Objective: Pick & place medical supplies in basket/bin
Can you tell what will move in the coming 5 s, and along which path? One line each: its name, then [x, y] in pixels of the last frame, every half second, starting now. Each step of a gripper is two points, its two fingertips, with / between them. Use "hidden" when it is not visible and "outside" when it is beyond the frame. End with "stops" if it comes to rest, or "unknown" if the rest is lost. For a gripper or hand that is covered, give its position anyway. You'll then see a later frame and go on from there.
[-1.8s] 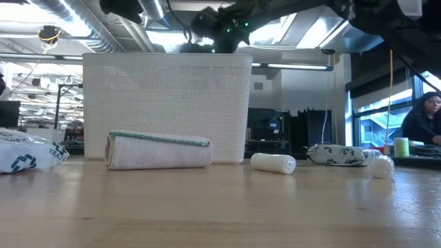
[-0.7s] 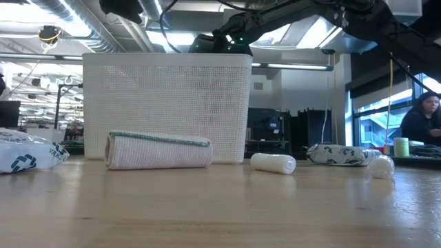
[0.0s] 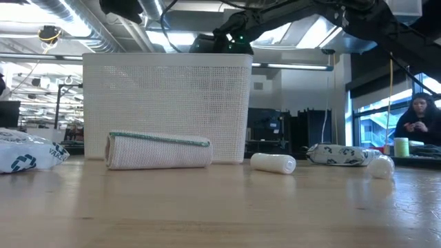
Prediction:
clear-wrapped gauze roll: [380, 167] [380, 167] [380, 167] [380, 167] [380, 167] [388, 167] [401, 168] [357, 84] hidden hidden hidden
robot's right gripper: [206, 124]/[209, 125] [201, 71]/[207, 77] outside/[236, 13] [291, 25]/[309, 34] [401, 112]/[419, 103] [370, 160]/[403, 160] [374, 181]/[402, 183] [359, 138]/[362, 141] outside outside [187, 81]/[189, 82]

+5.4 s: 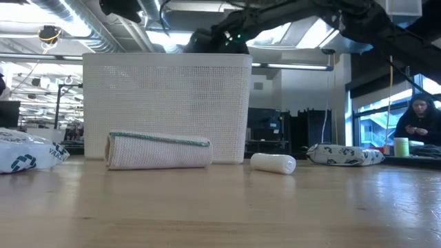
white gauze roll: [273, 163] [273, 163] [273, 163] [273, 163] [273, 163] [272, 163] [271, 162] [269, 162] [263, 125] hidden hidden
robot's left gripper: [139, 21]/[139, 11] [139, 22]/[139, 11] [139, 22]/[139, 11] [139, 22]/[138, 11] [139, 22]/[138, 12] [139, 22]/[138, 12] [139, 21]/[138, 12] [139, 21]/[138, 12] [139, 22]/[138, 12] [139, 21]/[138, 11] [135, 5]/outside
robot's right gripper: [192, 116]/[193, 117] [194, 124]/[196, 126] [194, 122]/[198, 126] [188, 61]/[195, 72] outside [269, 60]/[285, 65] [260, 155]/[279, 159] [275, 171]/[290, 171] [287, 163]/[288, 164] [240, 30]/[239, 34] outside

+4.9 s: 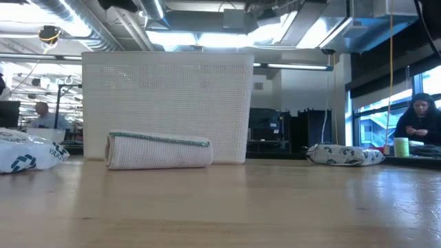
green-edged elastic bandage roll: [158, 151] [158, 151] [158, 151] [158, 151] [158, 151] [158, 151] [158, 151] [158, 151] [160, 151] [164, 112] [164, 10]
robot's left gripper: [136, 10]/outside [131, 1]/outside [131, 1]/outside [131, 0]/outside [132, 0]/outside outside [144, 29]/[137, 15] [143, 77]/[145, 72] [135, 137]/[144, 143] [129, 147]/[130, 150] [138, 21]/[136, 7]
robot's right gripper: outside [193, 72]/[195, 73] [203, 117]/[204, 118] [203, 117]/[205, 118] [204, 105]/[210, 107] [218, 19]/[225, 31] outside outside outside stops

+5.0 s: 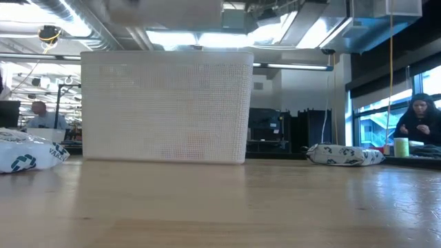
white perforated basket: [165, 107] [165, 107] [165, 107] [177, 106] stops
robot's left gripper: [138, 21]/[136, 7] [157, 12]/[159, 6] [172, 79]/[171, 77] [189, 101]/[188, 98] [195, 84]/[195, 80] [186, 92]/[187, 90] [190, 104]/[188, 104] [190, 126]/[187, 127] [187, 124]/[183, 124] [188, 83]/[186, 82] outside

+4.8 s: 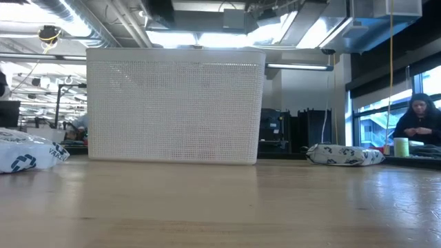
white Vakly package: [22, 150] [22, 150] [22, 150] [22, 150] [22, 148] [27, 150] [38, 150] [36, 152] [50, 152] [62, 152] [64, 152]
robot's left gripper: [174, 25]/[172, 15] outside outside outside outside outside outside outside outside [31, 155]/[30, 155] [50, 154]/[50, 154]
robot's right gripper: outside outside outside outside/[225, 24] [205, 32]/[223, 64] [142, 57]/[166, 100] [96, 111]/[124, 154] [102, 124]/[129, 163] [99, 126]/[127, 166] [101, 138]/[130, 178] [100, 135]/[128, 175]

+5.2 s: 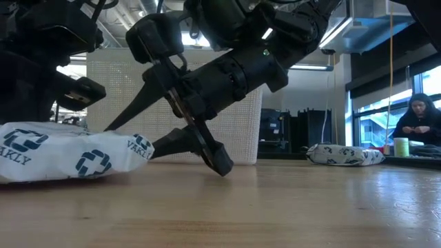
white Vakly package: [61, 152] [53, 145] [42, 141] [41, 154] [41, 154] [45, 154] [52, 154] [49, 140] [42, 121] [39, 119] [37, 110]
robot's left gripper: [48, 154]/[47, 154] [47, 136]/[31, 133] [76, 105]/[61, 98] outside outside outside outside outside outside outside/[13, 52] outside/[5, 65]
robot's right gripper: [105, 143]/[124, 170] [110, 151]/[120, 165] [112, 152]/[116, 157] [113, 153]/[115, 156] [113, 153]/[115, 155] [102, 137]/[103, 139] [102, 137]/[102, 137] [107, 144]/[107, 144] [116, 158]/[116, 158] [110, 148]/[110, 148] [111, 148]/[111, 148]

